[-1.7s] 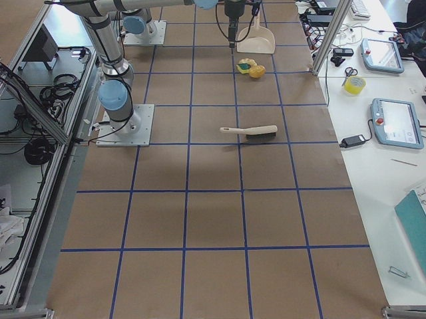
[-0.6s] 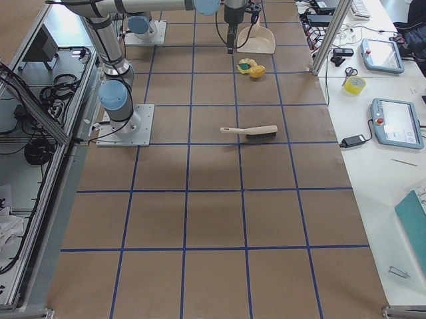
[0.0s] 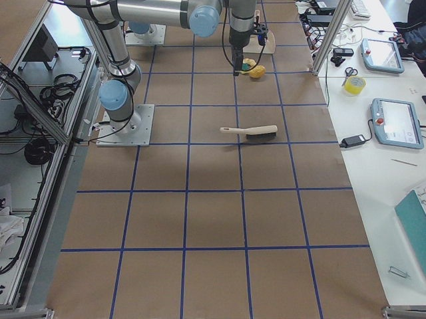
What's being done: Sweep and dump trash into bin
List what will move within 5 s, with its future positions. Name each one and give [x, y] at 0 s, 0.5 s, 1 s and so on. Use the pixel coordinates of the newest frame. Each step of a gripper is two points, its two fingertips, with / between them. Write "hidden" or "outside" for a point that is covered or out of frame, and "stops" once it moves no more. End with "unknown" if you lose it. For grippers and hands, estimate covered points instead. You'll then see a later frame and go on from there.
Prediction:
beige hand brush: [254, 132] [254, 132] [254, 132] [254, 132] [254, 132] [254, 132] [254, 132] [256, 128] [259, 123] [259, 111] [253, 94]
robot's left gripper: [243, 1]/[231, 6] [248, 5]/[234, 7] [258, 11]/[244, 12] [263, 12]/[250, 12] [263, 12]/[250, 13] [265, 14]/[253, 15] [265, 17]/[252, 18] [263, 19]/[250, 19] [261, 21]/[250, 21] [259, 22]/[252, 22] [258, 22]/[253, 22]
robot's right gripper: [234, 61]/[235, 75] [234, 88]/[238, 102] [234, 109]/[239, 123] [231, 119]/[237, 133] [230, 123]/[235, 137] [229, 125]/[233, 138] [227, 128]/[230, 138] [228, 131]/[230, 136] [232, 128]/[233, 133] [235, 111]/[236, 115] [229, 89]/[229, 93]

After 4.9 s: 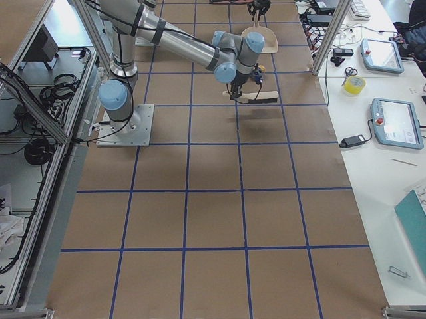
beige hand brush: [255, 97] [248, 87] [241, 76] [241, 66] [244, 55] [247, 45] [248, 37] [250, 37] [254, 41] [261, 46] [270, 51]
yellow-orange potato: [257, 71] [257, 71] [257, 71] [261, 65] [266, 58] [271, 50] stops
green and yellow sponge: hidden hidden [244, 67] hidden hidden hidden [258, 43] stops
pale bread piece: hidden hidden [248, 62] [251, 56] [254, 48] [257, 40] stops
robot's right gripper: [231, 95]/[231, 99] [223, 79]/[223, 82] [217, 71]/[216, 74] [219, 64]/[219, 67] [226, 53]/[225, 56] [228, 40]/[227, 43] [228, 30]/[227, 33] [228, 31]/[227, 35] [230, 38]/[229, 41] [238, 47]/[238, 50] [248, 51]/[248, 54]

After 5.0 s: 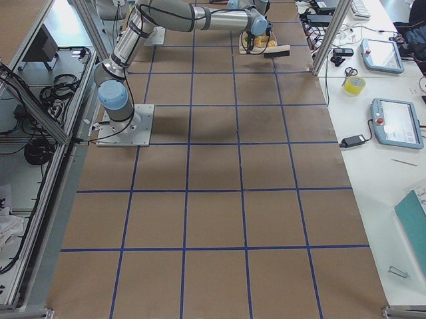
beige hand brush: [270, 50] [271, 52] [271, 53] [270, 52] [268, 49] [266, 47] [264, 55] [263, 76] [263, 97] [261, 113] [259, 121]
beige dustpan: [258, 39] [258, 39] [258, 39] [258, 39] [258, 39] [258, 39] [256, 33] [252, 20] [247, 8] [244, 0] hidden
yellow-orange potato: [272, 47] [272, 47] [272, 47] [272, 46] [271, 44] [270, 42] [268, 35] [264, 22] [259, 9] [257, 1] hidden
green and yellow sponge: [258, 43] [258, 43] [258, 43] [258, 43] [258, 43] [258, 43] [256, 36] [252, 23] [248, 9] [246, 1] hidden
robot's left gripper: [258, 23]/[253, 23] [258, 23]/[253, 23] [258, 23]/[253, 23] [258, 23]/[253, 23] [258, 23]/[253, 23] [258, 23]/[253, 23] [258, 23]/[254, 23] [258, 17]/[253, 17] outside outside outside
robot's right gripper: [248, 51]/[248, 54] [252, 53]/[252, 56] [252, 55]/[252, 58] [249, 51]/[249, 54] [243, 43]/[243, 46] [240, 40]/[239, 43] [244, 49]/[243, 52] [241, 69]/[240, 73] [239, 95]/[239, 99] [235, 114]/[235, 118] [232, 124]/[232, 128]

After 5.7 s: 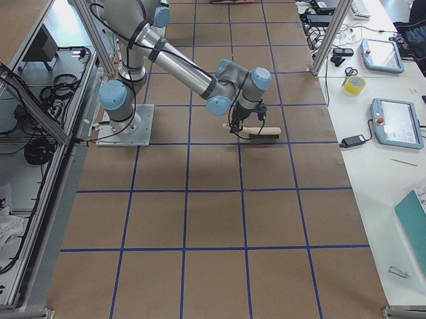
beige dustpan: hidden hidden hidden hidden hidden hidden hidden hidden hidden [265, 14] [265, 26]
robot's left gripper: outside outside outside outside outside outside outside outside outside [266, 0]/[261, 0] [266, 12]/[261, 12]
robot's right gripper: [231, 129]/[231, 133] [231, 130]/[231, 135] [230, 131]/[230, 136] [231, 124]/[233, 138] [229, 105]/[231, 120] [226, 78]/[226, 93] [227, 61]/[227, 74] [223, 53]/[224, 65] [222, 48]/[224, 61] [222, 45]/[223, 58] [223, 44]/[224, 57]

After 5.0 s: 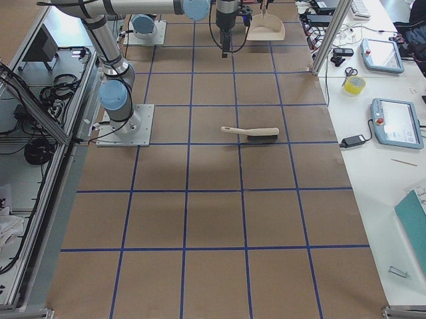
beige dustpan: [265, 26] [263, 30] [260, 34] [258, 37] stops
robot's left gripper: [266, 12]/[261, 12] [263, 16]/[259, 15] [262, 19]/[257, 19] [260, 21]/[255, 21] [259, 23]/[255, 22] [261, 22]/[254, 22] [259, 13]/[253, 13] [255, 7]/[248, 8] [248, 0]/[241, 3] outside outside

